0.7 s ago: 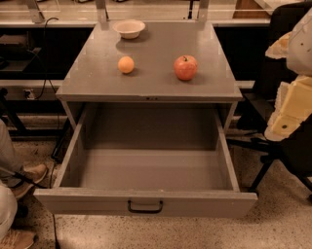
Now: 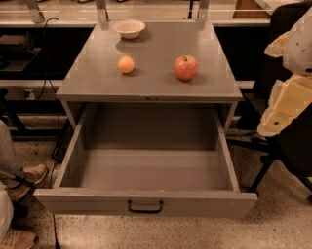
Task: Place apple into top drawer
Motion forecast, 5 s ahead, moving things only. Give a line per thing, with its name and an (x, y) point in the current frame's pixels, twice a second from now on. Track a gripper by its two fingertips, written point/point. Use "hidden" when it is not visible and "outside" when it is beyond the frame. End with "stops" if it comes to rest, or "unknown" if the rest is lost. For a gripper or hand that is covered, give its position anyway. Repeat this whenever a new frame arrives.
red apple: (186, 68) (186, 68) (186, 68) (186, 68) (186, 68) (186, 67) (189, 65) (195, 65) (204, 72) (204, 77) (196, 101)
robot gripper: (263, 132)/(266, 52) (234, 92)/(246, 55) (209, 72)/(223, 53) (188, 66)/(202, 51) (175, 68)/(188, 53) (173, 74)/(184, 60) (179, 73)/(186, 62) (186, 75)/(192, 63) (195, 84)/(199, 70) (195, 90)/(199, 75) (187, 115)/(192, 99)

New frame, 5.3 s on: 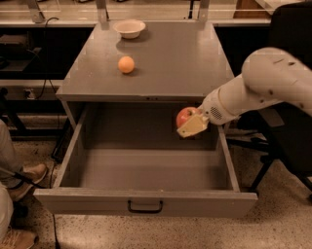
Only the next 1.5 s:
red apple: (189, 120) (169, 141) (159, 145) (156, 145)
robot gripper: (180, 134)/(185, 118) (161, 154)/(166, 138) (151, 158)/(156, 143) (148, 158)/(154, 143)

